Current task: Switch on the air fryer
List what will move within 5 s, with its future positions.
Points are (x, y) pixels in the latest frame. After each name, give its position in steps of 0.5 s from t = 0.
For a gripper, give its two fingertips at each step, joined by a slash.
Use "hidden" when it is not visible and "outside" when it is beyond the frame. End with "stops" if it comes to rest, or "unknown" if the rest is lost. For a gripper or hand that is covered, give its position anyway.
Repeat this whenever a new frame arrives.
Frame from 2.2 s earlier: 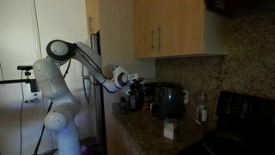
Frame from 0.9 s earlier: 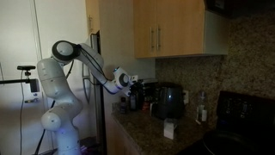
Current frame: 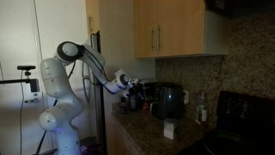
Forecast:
gripper: (144, 100)/(140, 98) (145, 98)/(141, 96) (145, 98)/(142, 97) (144, 98)/(142, 97) (148, 99)/(145, 97) (149, 99)/(146, 97) (151, 95)/(147, 95) (151, 96)/(148, 96) (152, 100)/(148, 99) (151, 98)/(147, 97) (151, 97)/(147, 97)

